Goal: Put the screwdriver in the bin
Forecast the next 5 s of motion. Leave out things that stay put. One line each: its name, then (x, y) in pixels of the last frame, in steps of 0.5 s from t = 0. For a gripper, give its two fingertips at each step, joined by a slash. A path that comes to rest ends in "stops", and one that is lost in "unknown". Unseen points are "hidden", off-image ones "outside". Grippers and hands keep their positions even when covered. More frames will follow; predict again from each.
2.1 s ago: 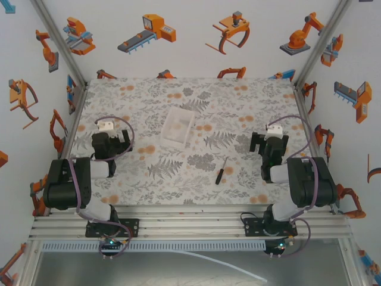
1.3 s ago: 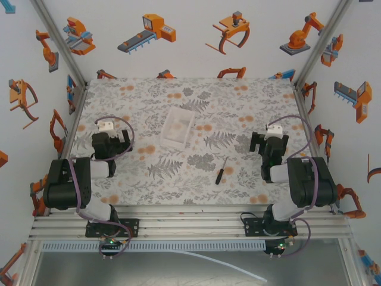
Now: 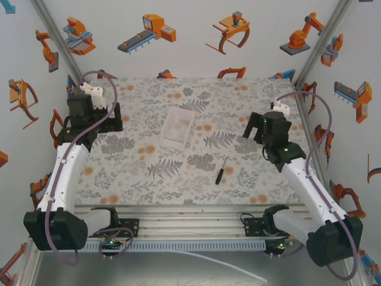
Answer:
black-handled screwdriver: (221, 172) (221, 172) (221, 172) (221, 172) hidden hidden hidden hidden hidden (175, 124) (176, 124)
left gripper: (82, 104)/(117, 103) (85, 111)/(119, 110) (87, 118)/(121, 118) (89, 125)/(123, 125) (92, 127)/(125, 127) (94, 128)/(128, 129) (97, 130)/(130, 132) (98, 131)/(131, 134) (98, 133)/(131, 135) stops
right gripper: (245, 137)/(276, 145) (235, 151)/(260, 157) (224, 165)/(245, 169) (213, 179)/(229, 181) (216, 180)/(228, 181) (219, 180)/(226, 181) (216, 170)/(222, 171) (203, 155)/(208, 156) (183, 141)/(189, 141) (172, 133)/(178, 132) (173, 133)/(179, 133)

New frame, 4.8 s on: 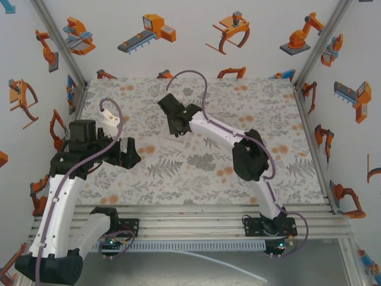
left gripper: (98, 135)/(130, 138) (98, 136)/(130, 139) (98, 136)/(131, 139) (98, 136)/(131, 139) (98, 136)/(131, 139) (99, 136)/(131, 139) (100, 134)/(133, 138) (104, 128)/(136, 132) (106, 120)/(135, 120) (96, 130)/(127, 127) (94, 135)/(124, 129)
right gripper: (173, 134)/(179, 133) (173, 132)/(179, 132) (173, 133)/(179, 132) (173, 133)/(179, 132) (174, 135)/(180, 134) (173, 138)/(181, 136) (169, 126)/(188, 125) (176, 117)/(205, 114) (228, 136)/(261, 135) (254, 144)/(285, 151) (256, 150)/(286, 156)

